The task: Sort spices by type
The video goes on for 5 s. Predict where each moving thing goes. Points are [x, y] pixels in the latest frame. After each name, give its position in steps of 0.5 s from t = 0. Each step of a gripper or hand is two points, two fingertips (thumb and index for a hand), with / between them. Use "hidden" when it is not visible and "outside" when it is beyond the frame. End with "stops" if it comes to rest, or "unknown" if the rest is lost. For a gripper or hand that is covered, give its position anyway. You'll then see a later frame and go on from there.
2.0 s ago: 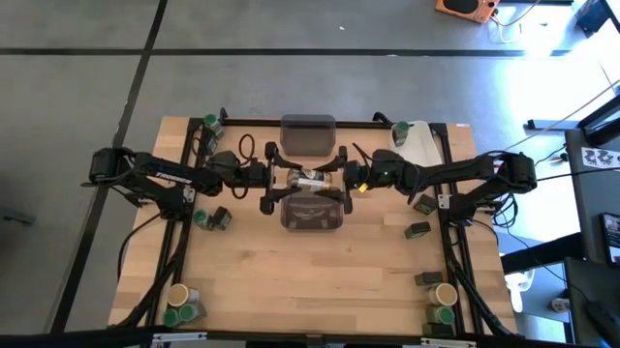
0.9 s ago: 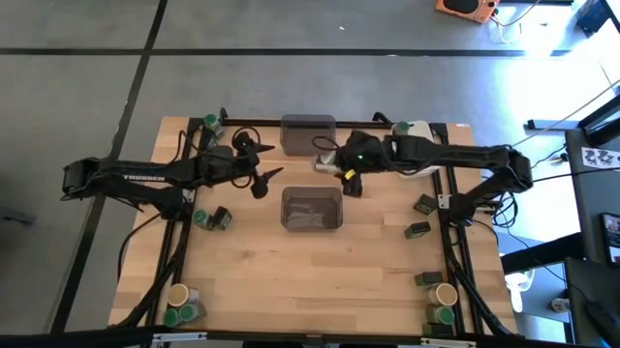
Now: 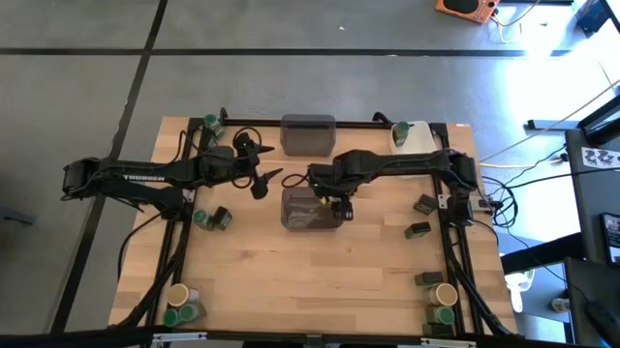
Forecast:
spice jar with tan lid: [327, 197] [328, 201] [335, 204] stops
robot's left gripper: [275, 149]/[282, 169] [275, 149]/[282, 168] [275, 149]/[282, 168] [275, 149]/[282, 168] [275, 149]/[282, 168] [274, 149]/[282, 168] [273, 153]/[281, 171] [284, 158]/[290, 180] [275, 180]/[283, 200] [224, 200]/[240, 214] [216, 207]/[231, 220]
robot's right gripper: [338, 205]/[338, 189] [339, 208]/[339, 192] [344, 211]/[344, 195] [345, 211]/[345, 195] [343, 213]/[343, 194] [347, 213]/[347, 189] [354, 210]/[354, 185] [351, 190]/[352, 164] [344, 165]/[348, 137] stops

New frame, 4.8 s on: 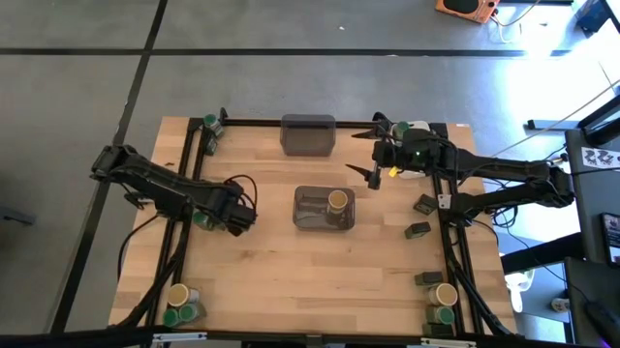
dark green spice box: [222, 218] [222, 218] [251, 206] [280, 159] [299, 130] hidden hidden [295, 135] stops
human hand: outside outside outside outside outside outside [260, 330]/[263, 303] [247, 335]/[249, 306] outside outside outside
robot's left gripper: [215, 201]/[230, 215] [220, 214]/[231, 224] [244, 206]/[247, 212] [289, 152]/[291, 160] [295, 120]/[296, 127] [298, 122]/[298, 129] [297, 129]/[297, 136] [290, 118]/[292, 132] [243, 110]/[251, 122] [216, 128]/[226, 138] [205, 133]/[216, 141]

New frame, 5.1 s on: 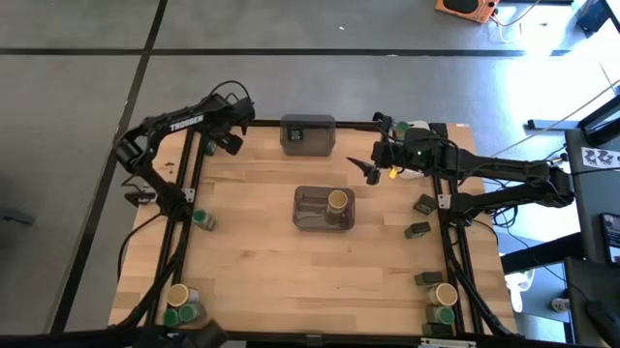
dark green spice box: [209, 144] [209, 144] [209, 144] [212, 147] [214, 150] [216, 152] [217, 151] [218, 152] [238, 149] [274, 141] [289, 139]
robot's left gripper: [203, 132]/[215, 140] [202, 131]/[213, 138] [201, 134]/[212, 142] [205, 136]/[214, 145] [212, 141]/[220, 151] [214, 140]/[222, 151] [208, 139]/[217, 149] [210, 148]/[218, 158] [232, 150]/[235, 156] [279, 130]/[281, 137] [291, 135]/[291, 142]

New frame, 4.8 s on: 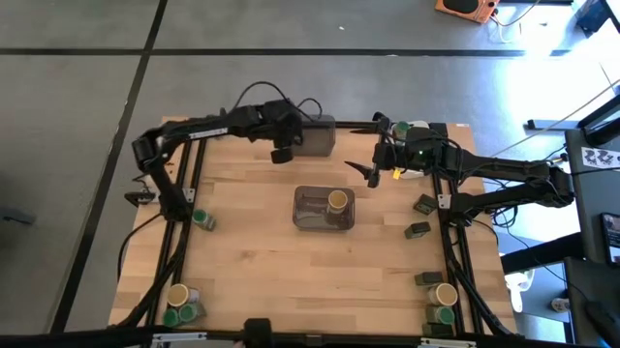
robot's left gripper: [288, 130]/[289, 137] [291, 135]/[291, 142] [292, 135]/[292, 143] [292, 127]/[292, 141] [266, 148]/[268, 163] [236, 190]/[240, 205] [208, 206]/[210, 222] [199, 210]/[200, 226] [202, 211]/[203, 226] [205, 212]/[206, 227] [207, 216]/[207, 228]

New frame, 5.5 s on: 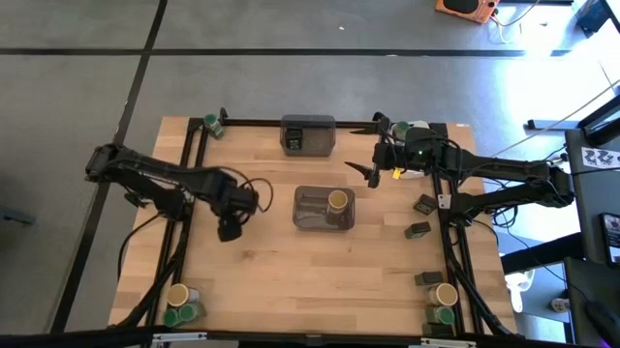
small green-capped spice bottle: hidden [267, 189] [282, 172] [285, 173] [287, 173] [287, 174] [287, 174] [287, 174] [287, 174] [286, 174] [290, 168]
robot's left gripper: [230, 209]/[232, 221] [258, 183]/[261, 194] [271, 169]/[274, 180] [282, 168]/[283, 180] [282, 161]/[284, 176] [277, 159]/[282, 174] [270, 162]/[276, 176] stops
robot's right gripper: [345, 161]/[350, 133] [345, 161]/[351, 133] [345, 161]/[351, 133] [346, 162]/[351, 135] [345, 162]/[351, 135] [332, 167]/[336, 141] [304, 170]/[308, 147] [285, 175]/[292, 155] [280, 178]/[287, 158] [282, 175]/[286, 162] [283, 172]/[286, 161]

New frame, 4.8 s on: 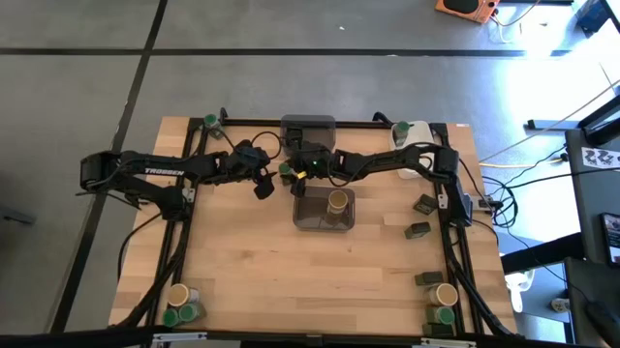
small green-capped spice bottle: [286, 174] [297, 159] [338, 140] [379, 137] [393, 139] [393, 143] [393, 146] [393, 148] stops
white plastic bin: [417, 150] [417, 150] [417, 150] [417, 150] [416, 150] [411, 152] [407, 154] [404, 154] stops
robot's right gripper: [281, 174]/[285, 164] [294, 160]/[297, 149] [337, 138]/[343, 126] [376, 131]/[385, 122] [392, 137]/[401, 129] [387, 144]/[395, 136] [388, 141]/[397, 134] [385, 141]/[394, 134] [385, 140]/[394, 135] [387, 144]/[399, 136] [387, 137]/[399, 127]

